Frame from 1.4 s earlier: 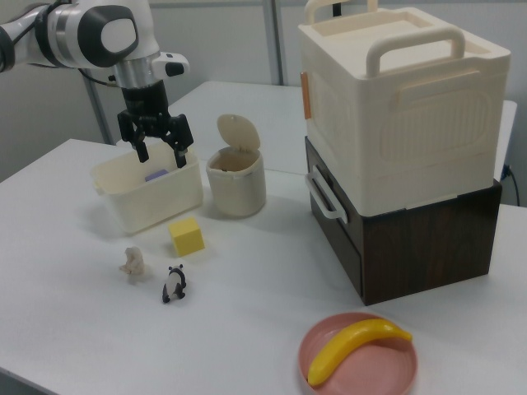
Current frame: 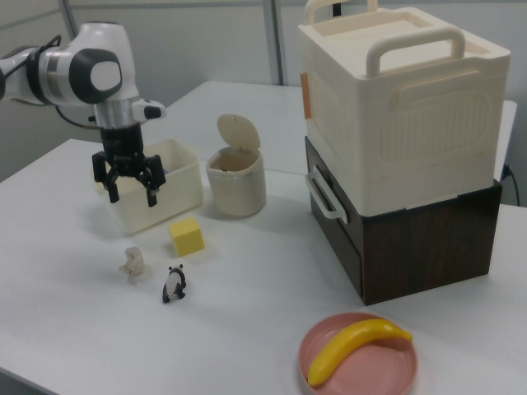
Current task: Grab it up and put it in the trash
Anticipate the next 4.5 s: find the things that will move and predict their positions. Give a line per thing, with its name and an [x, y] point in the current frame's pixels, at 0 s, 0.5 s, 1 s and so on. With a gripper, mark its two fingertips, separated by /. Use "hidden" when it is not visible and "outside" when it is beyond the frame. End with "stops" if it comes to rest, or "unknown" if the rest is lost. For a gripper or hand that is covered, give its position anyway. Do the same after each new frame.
crumpled white paper: [133, 262] [133, 262] [133, 262] [135, 248] [145, 196] [151, 165] hidden hidden hidden hidden
gripper: [153, 204]/[118, 201] [144, 240]/[111, 238] [142, 255]/[119, 254] [127, 256]/[126, 256] [116, 209]/[116, 209] [167, 146]/[166, 145] [205, 142]/[205, 142] [229, 146]/[210, 141] [209, 158]/[180, 149] [176, 158]/[146, 149]

